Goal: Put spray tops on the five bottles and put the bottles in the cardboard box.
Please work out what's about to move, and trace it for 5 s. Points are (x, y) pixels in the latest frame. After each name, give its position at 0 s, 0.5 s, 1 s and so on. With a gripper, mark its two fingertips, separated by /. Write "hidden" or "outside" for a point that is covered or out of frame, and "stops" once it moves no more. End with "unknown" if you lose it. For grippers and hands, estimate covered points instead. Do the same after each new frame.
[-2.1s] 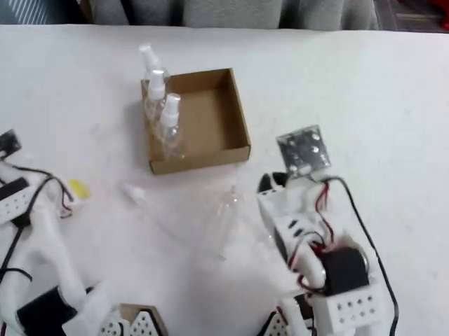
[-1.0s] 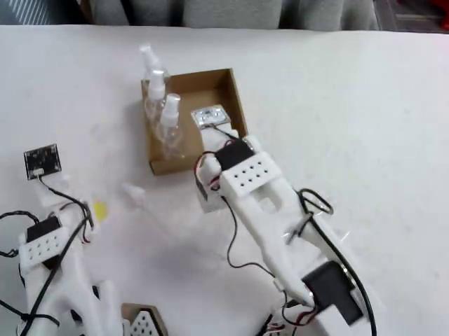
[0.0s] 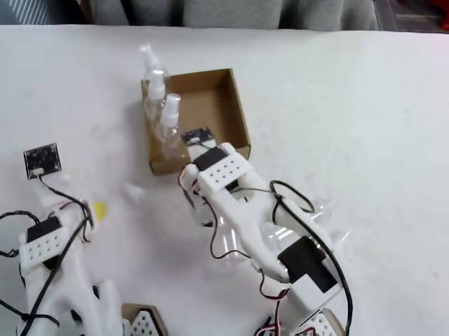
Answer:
right gripper: (209, 224)/(240, 211) (211, 217)/(240, 205) (211, 213)/(239, 203) (210, 216)/(238, 206) stops

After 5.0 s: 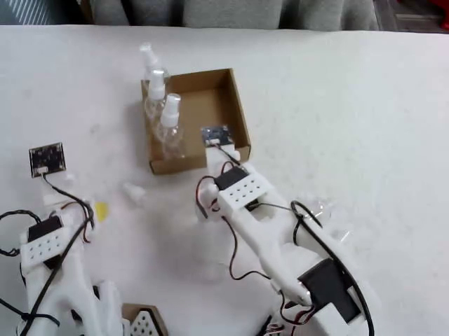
clear plastic bottle: (218, 229) (218, 229) (220, 231) (222, 231) (225, 228) (238, 220) (258, 194) (271, 178) (272, 175) stops
left gripper: (84, 207)/(100, 207) (84, 207)/(100, 207) (85, 207)/(100, 207) (85, 207)/(100, 207) (85, 207)/(100, 207) (85, 207)/(100, 207) (86, 204)/(106, 204) (94, 193)/(131, 193) (107, 193)/(134, 191) (120, 194)/(138, 189) (123, 193)/(138, 188)
right gripper: (208, 218)/(235, 212) (200, 225)/(228, 213) (202, 225)/(231, 214) (205, 224)/(234, 214) (210, 221)/(236, 212) (222, 212)/(248, 205) (242, 176)/(274, 170) (253, 155)/(286, 151) (254, 153)/(287, 152) stops

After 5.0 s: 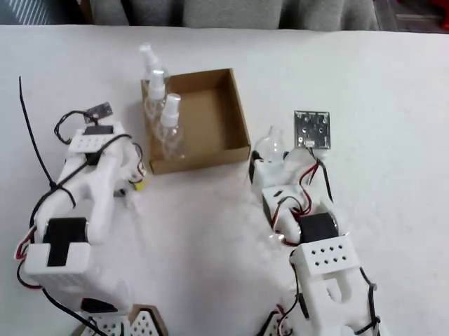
clear plastic bottle: (273, 172) (270, 174) (232, 185) (231, 182) (230, 180) (230, 180) (231, 180) (232, 180) (232, 180) (255, 165) (267, 144)
white spray top with tube: (137, 205) hidden (83, 20) (165, 42) (216, 62) (225, 85) (235, 117) (235, 130) (232, 139) (260, 129) (284, 113)
left gripper: (123, 193)/(138, 188) (98, 112)/(116, 112) (72, 8)/(94, 5) (152, 21)/(176, 22) (203, 34)/(227, 38) (217, 59)/(239, 65) (233, 98)/(252, 105) (230, 114)/(249, 122) (210, 130)/(259, 153) (145, 121)/(171, 132) (118, 146)/(128, 146)
right gripper: (255, 151)/(287, 152) (251, 157)/(284, 156) (215, 183)/(246, 166) (213, 179)/(244, 162) (212, 177)/(243, 160) (212, 178)/(243, 160) (213, 179)/(245, 160) (213, 179)/(245, 160) (213, 179)/(245, 160) (237, 158)/(272, 145) (253, 134)/(294, 123)

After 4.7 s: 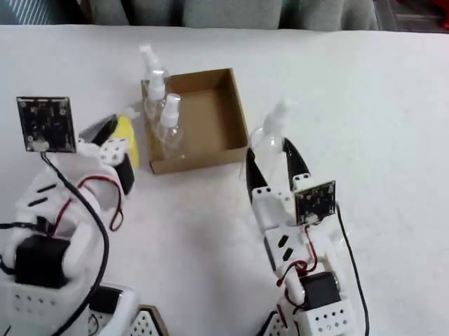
clear plastic bottle: (267, 158) (267, 134) (254, 104) (226, 94) (217, 88) (221, 85) (225, 82) (223, 84) (219, 87) (216, 91) (214, 92)
white spray top with tube: (275, 123) (290, 106) (267, 67) (238, 58) (222, 57) (227, 53) (231, 49) (228, 51) (221, 56) (219, 59) (214, 61)
left gripper: (115, 115)/(126, 116) (121, 167)/(130, 167) (109, 170)/(117, 169) (108, 167)/(116, 165) stops
right gripper: (249, 147)/(285, 137) (256, 125)/(300, 114) (237, 95)/(276, 84) (213, 84)/(246, 75) (203, 79)/(232, 68) (207, 76)/(235, 67) (210, 74)/(239, 65) (209, 75)/(236, 66) (205, 78)/(232, 69) (202, 82)/(230, 74) (200, 86)/(228, 76)

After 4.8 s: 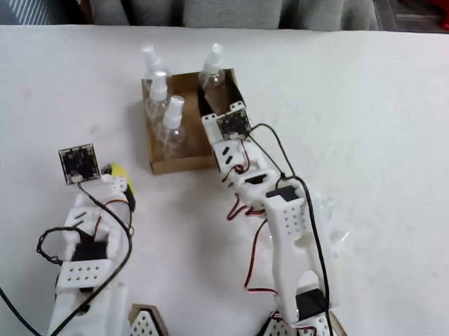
clear plastic bottle: (214, 92) (215, 92) (217, 92) (219, 93) (222, 93) (223, 94) (225, 96) stops
white spray top with tube: (214, 61) (215, 61) (216, 61) (219, 62) (222, 62) (225, 63) (229, 67) (230, 69) stops
right gripper: (199, 85)/(228, 76) (200, 86)/(229, 76) (201, 86)/(230, 76) (204, 87)/(232, 76) (207, 88)/(234, 76) (208, 87)/(236, 77) (209, 92)/(242, 80) (209, 93)/(246, 80) (209, 92)/(247, 79) (210, 91)/(249, 78) (215, 94)/(257, 83)

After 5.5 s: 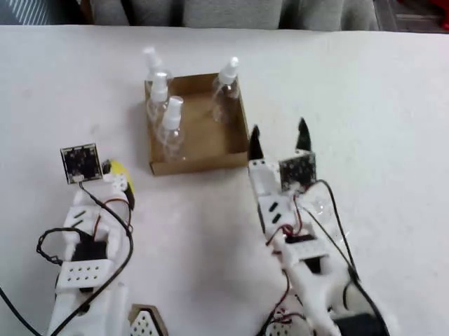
clear plastic bottle: (295, 228) (295, 228) (295, 228) (295, 228) (295, 228) (296, 228) (297, 226) (310, 216) (381, 211) (442, 234) hidden
left gripper: (106, 162)/(113, 160) (107, 163)/(114, 162) (128, 170)/(135, 169) (148, 177)/(156, 176) (162, 187)/(170, 188) (172, 200)/(180, 203) (178, 208)/(187, 213) (178, 208)/(187, 213) (192, 213)/(200, 219) (243, 232)/(248, 245) (304, 256)/(306, 282)
right gripper: (256, 125)/(302, 117) (311, 164)/(354, 168) (346, 193)/(384, 203) (382, 223)/(415, 238) (368, 226)/(399, 245) (321, 212)/(352, 233) (292, 206)/(320, 225) (304, 200)/(327, 216) (373, 199)/(395, 216) (434, 225)/(448, 246) outside

